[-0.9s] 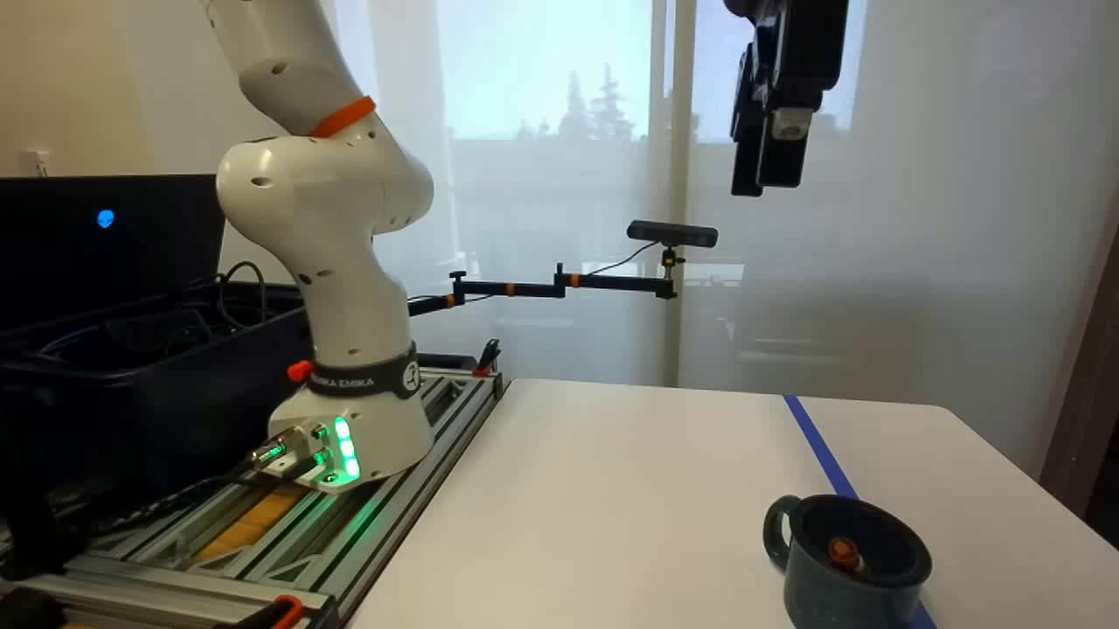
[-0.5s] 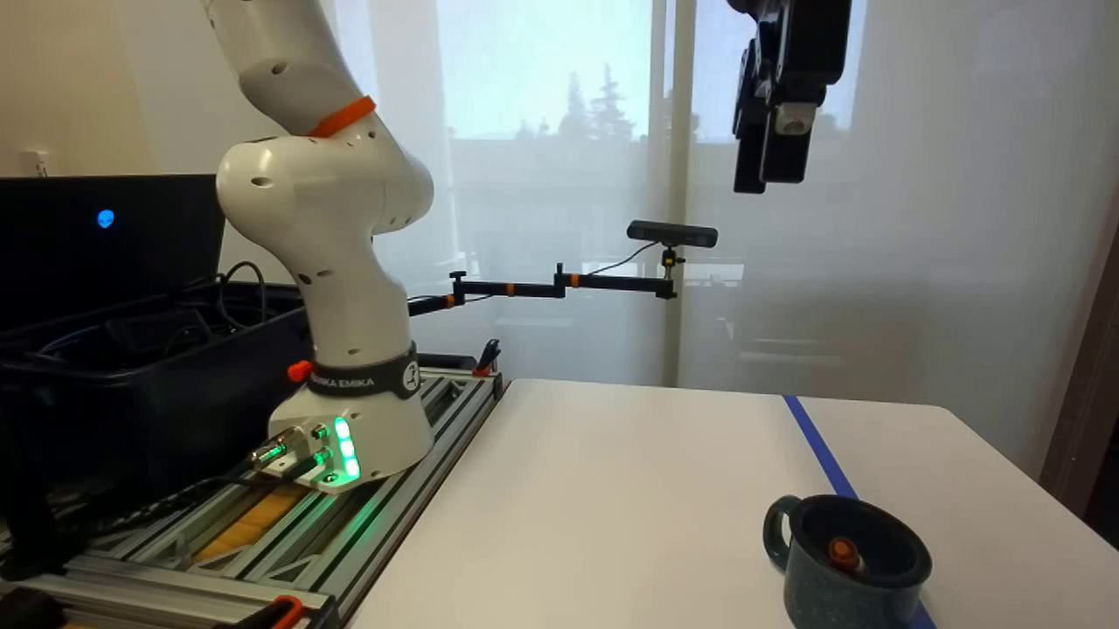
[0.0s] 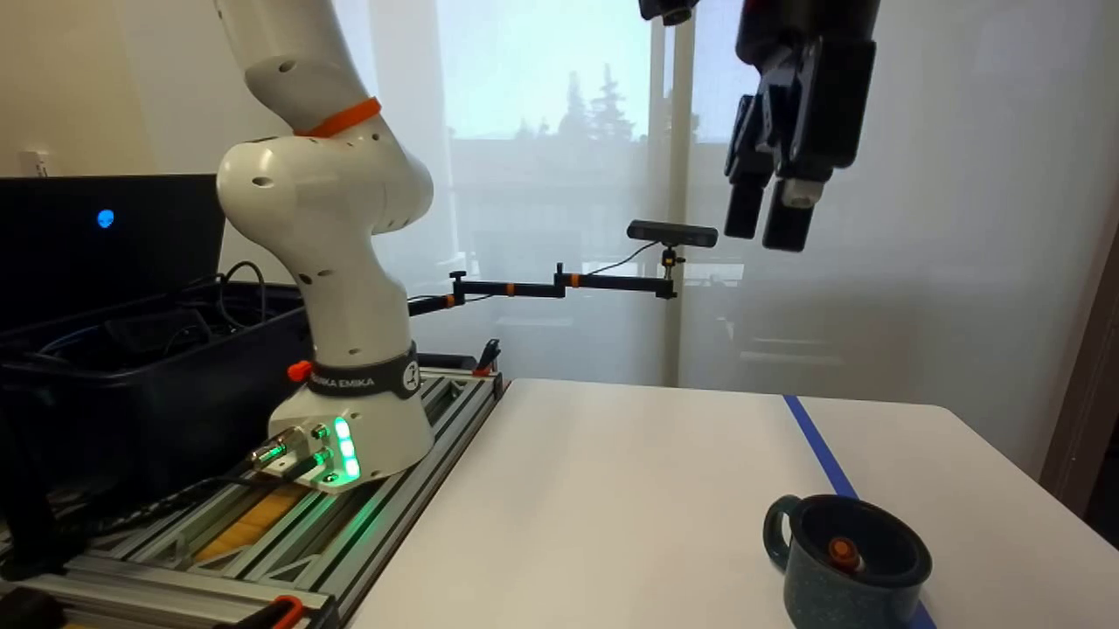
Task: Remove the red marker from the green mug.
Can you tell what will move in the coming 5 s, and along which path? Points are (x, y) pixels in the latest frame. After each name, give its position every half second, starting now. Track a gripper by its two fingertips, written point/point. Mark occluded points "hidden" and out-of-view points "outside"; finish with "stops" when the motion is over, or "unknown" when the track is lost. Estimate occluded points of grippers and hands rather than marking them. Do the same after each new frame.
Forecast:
gripper: (781, 252)/(738, 241) (801, 394)/(736, 338) (838, 442)/(756, 375) (845, 490)/(756, 414) (863, 505)/(764, 426) (900, 506)/(782, 433) (908, 552)/(786, 479) (917, 567)/(797, 499) (876, 561)/(817, 527) (877, 567)/(813, 529) (865, 574)/(810, 539)

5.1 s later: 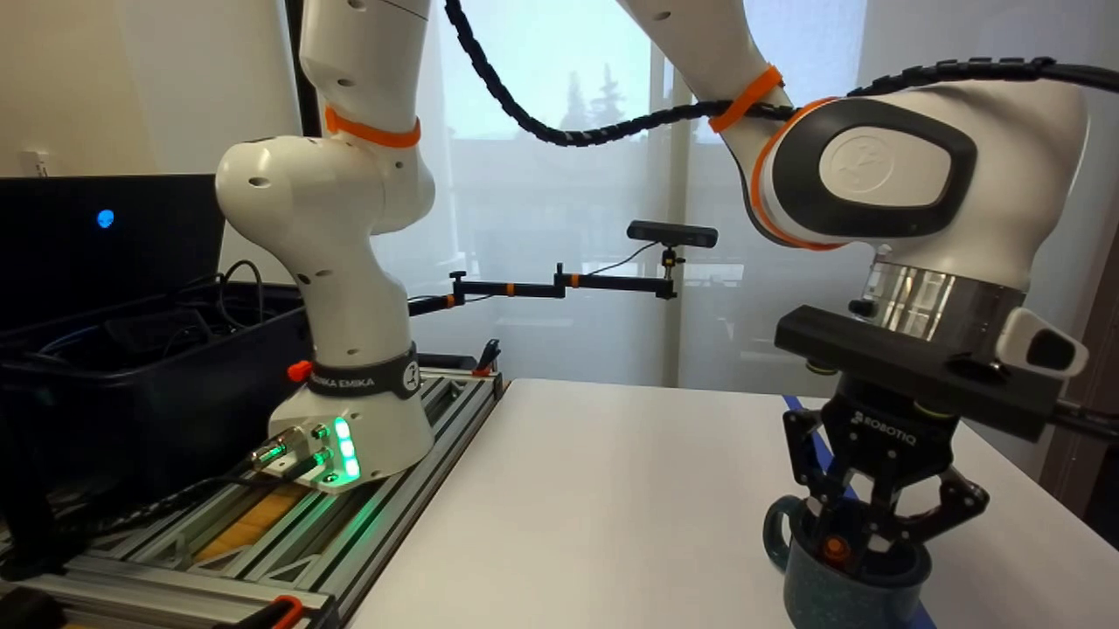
red marker: (843, 563) (861, 544) (899, 458) (853, 426) (807, 394) (764, 416) (721, 447) (719, 474) (724, 501) (729, 522) (737, 522)
gripper: (853, 570)/(818, 547) (873, 543)/(847, 529) (916, 430)/(887, 422) (894, 352)/(869, 349) (827, 366)/(807, 362) (765, 397)/(750, 392) (737, 443)/(722, 437) (738, 472)/(723, 465) (748, 485)/(721, 474) (783, 472)/(714, 445) (822, 438)/(737, 406)

